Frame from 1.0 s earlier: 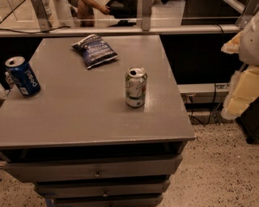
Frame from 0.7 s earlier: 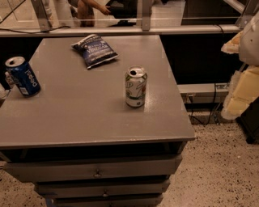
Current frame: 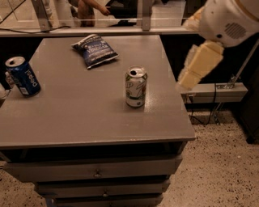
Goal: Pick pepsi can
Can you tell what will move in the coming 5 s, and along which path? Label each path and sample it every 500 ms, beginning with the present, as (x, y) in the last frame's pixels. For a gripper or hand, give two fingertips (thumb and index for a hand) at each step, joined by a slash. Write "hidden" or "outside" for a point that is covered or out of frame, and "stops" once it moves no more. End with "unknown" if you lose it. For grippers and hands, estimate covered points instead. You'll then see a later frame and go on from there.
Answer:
robot gripper: (180, 89)/(184, 25) (128, 73)/(140, 13) (109, 70)/(122, 10) (99, 72)/(113, 12) (76, 81)/(91, 26) (55, 89)/(70, 37) (38, 94)/(52, 44) (26, 96)/(41, 49) (17, 96)/(32, 52) (13, 88)/(23, 64) (11, 82)/(19, 67)
human hand: (110, 7)/(110, 12) (110, 7)/(110, 12) (110, 7)/(110, 12) (110, 7)/(110, 12) (111, 7)/(111, 11) (111, 7)/(112, 11) outside (114, 2)/(114, 6) (115, 2)/(115, 6) (112, 2)/(111, 6) (111, 2)/(110, 6)

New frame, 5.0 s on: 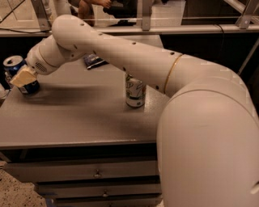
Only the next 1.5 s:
blue pepsi can: (21, 75) (31, 68) (44, 58) (53, 51)
robot gripper: (11, 82)/(19, 67) (21, 75)/(28, 60) (34, 64)/(41, 50) (44, 56)/(50, 42)

